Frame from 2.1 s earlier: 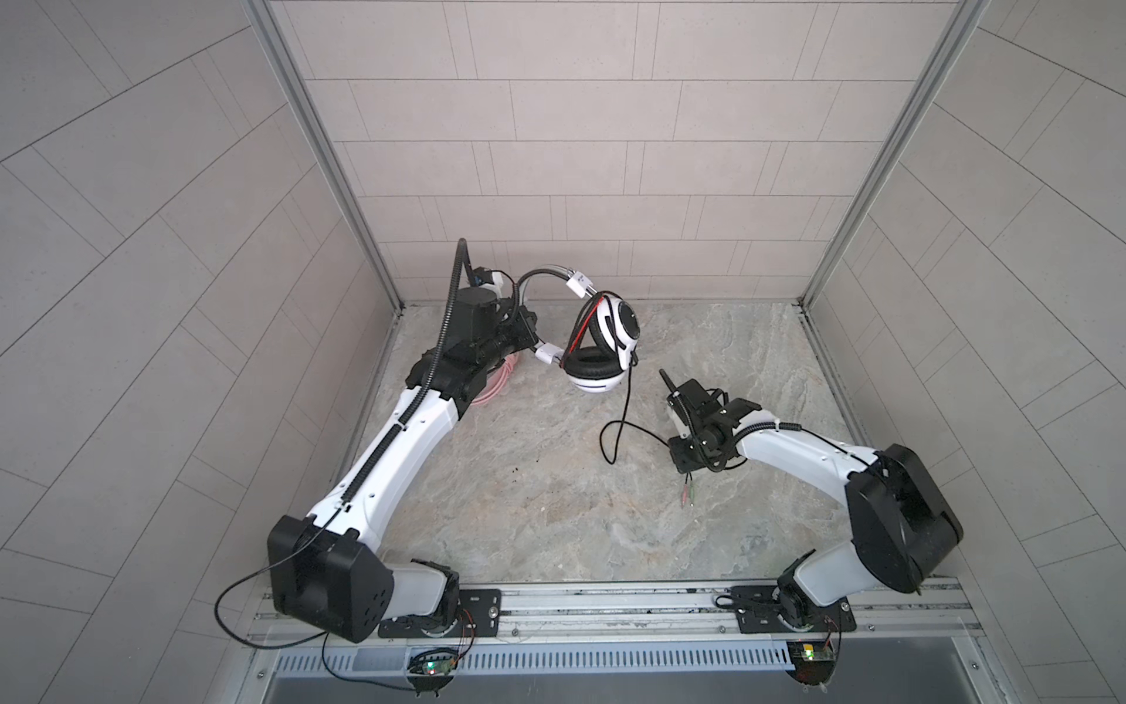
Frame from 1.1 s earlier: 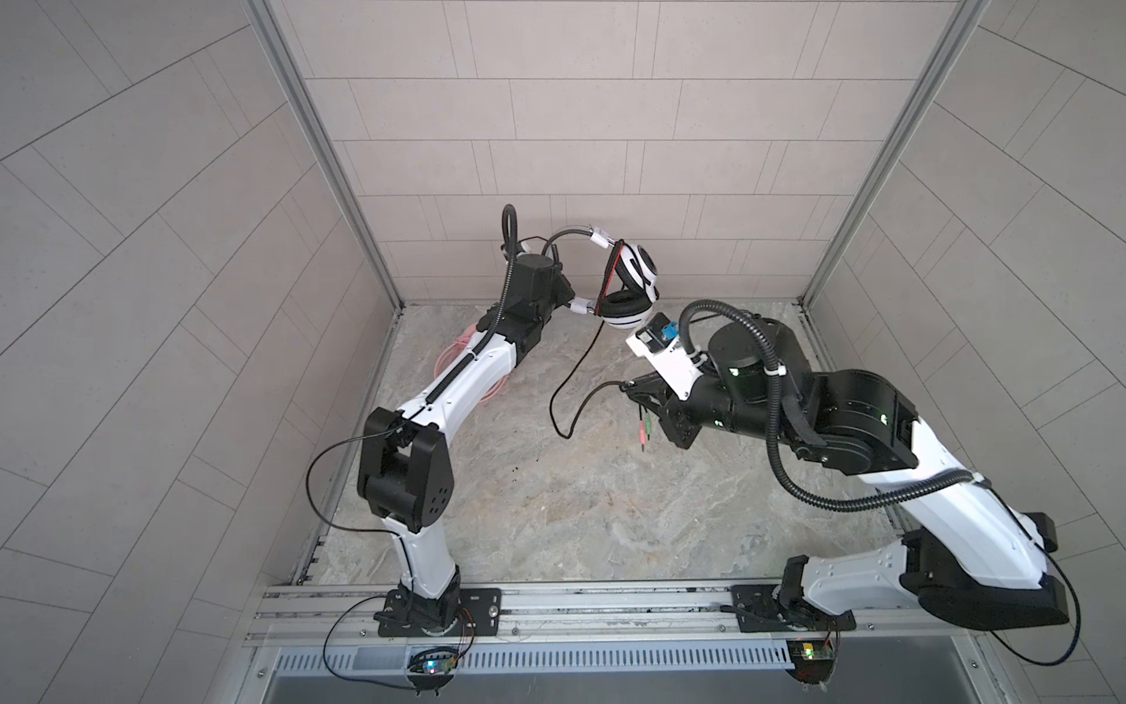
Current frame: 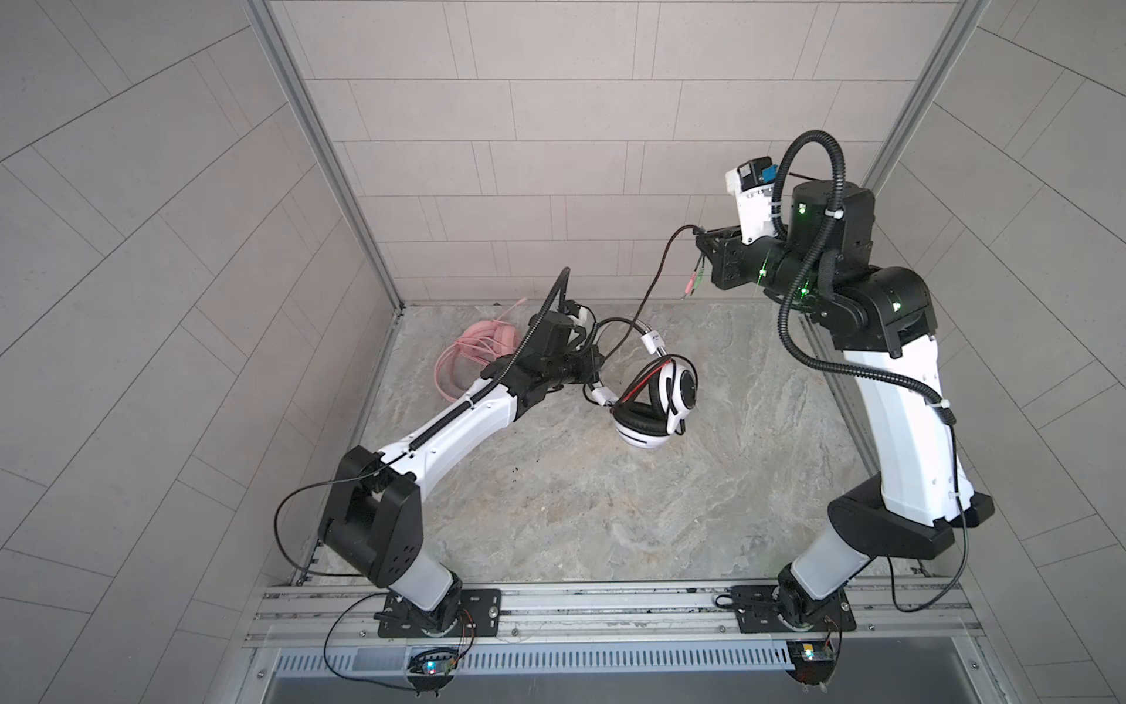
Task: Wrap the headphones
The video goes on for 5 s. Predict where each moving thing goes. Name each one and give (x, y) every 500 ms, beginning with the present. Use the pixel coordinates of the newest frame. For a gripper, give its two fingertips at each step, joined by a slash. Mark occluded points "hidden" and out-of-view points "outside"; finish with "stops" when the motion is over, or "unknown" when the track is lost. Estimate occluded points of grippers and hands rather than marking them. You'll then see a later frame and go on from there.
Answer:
white and black headphones: (644, 387) (621, 408) (600, 404) (594, 404) (589, 406) (580, 409) (579, 376) (579, 309) (577, 262) (595, 243) (596, 260)
left gripper: (595, 357)/(586, 366) (577, 371)/(570, 382) (555, 369)/(548, 380) (548, 373)/(541, 383) (544, 378)/(537, 388) (539, 380)/(530, 391) (547, 352)/(536, 364) (548, 295)/(536, 310) (542, 264)/(533, 278) (545, 252)/(535, 262) (540, 264)/(530, 269)
right gripper: (693, 236)/(697, 229) (734, 232)/(737, 225) (756, 230)/(759, 222) (771, 222)/(776, 215) (774, 216)/(780, 210) (760, 223)/(765, 218) (744, 275)/(748, 268) (696, 321)/(699, 314) (639, 348)/(640, 341) (600, 391)/(603, 384) (602, 401)/(605, 394)

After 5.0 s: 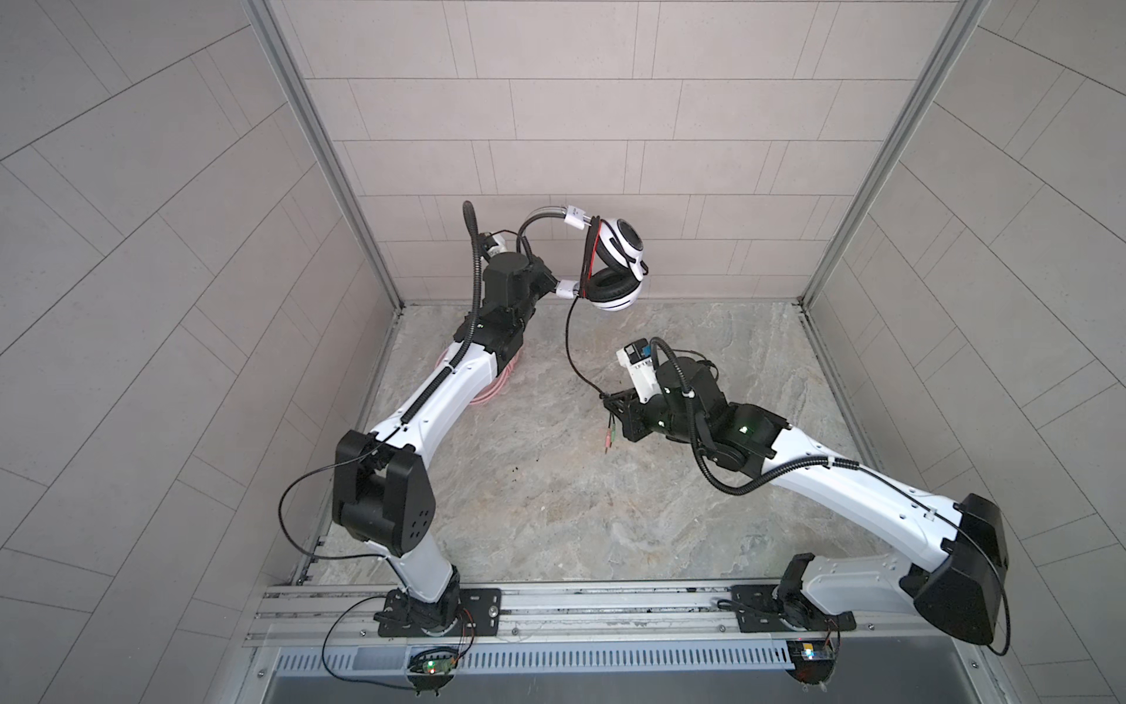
white and black headphones: (596, 260) (611, 308) (619, 345) (625, 370) (634, 387) (639, 385) (645, 389) (662, 402) (676, 402) stops
left gripper: (540, 264)/(530, 269) (567, 299)/(556, 303) (575, 327)/(564, 332) (577, 343)/(568, 350) (584, 352)/(575, 361) (593, 354)/(584, 363) (602, 362)/(593, 369) (624, 373)/(615, 380) (641, 370)/(633, 378) (636, 362)/(631, 378) (607, 365)/(585, 385)
right gripper: (602, 401)/(605, 394) (629, 364)/(633, 357) (658, 334)/(662, 327) (674, 329)/(678, 322) (679, 341)/(683, 334) (679, 364)/(683, 357) (707, 389)/(702, 372) (721, 404)/(713, 381) (728, 409)/(720, 385) (742, 407)/(742, 381) (760, 408)/(774, 382)

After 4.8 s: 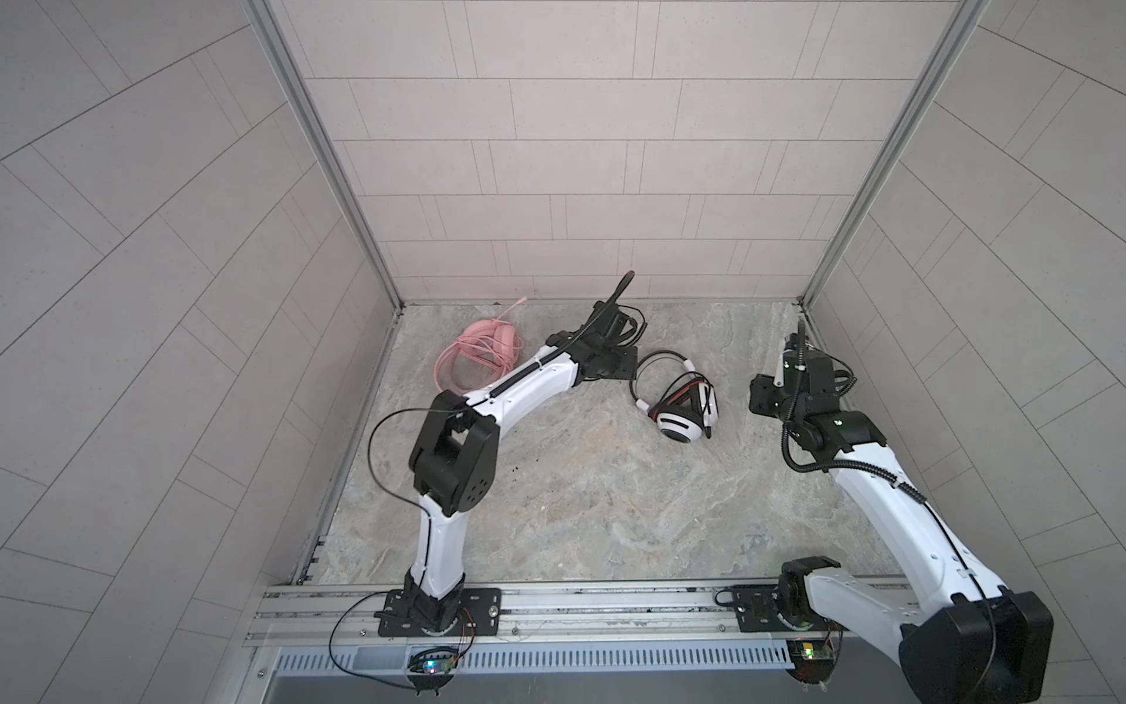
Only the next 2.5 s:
left gripper: (633, 357)/(630, 378) (542, 383)/(487, 400) (486, 409)/(420, 425) (484, 409)/(420, 420) (495, 400)/(428, 407) (496, 400)/(428, 408)
right gripper: (751, 405)/(755, 378) (762, 417)/(806, 417) (758, 409)/(815, 422) (745, 401)/(804, 411) (733, 398)/(794, 407) (730, 398)/(792, 407)

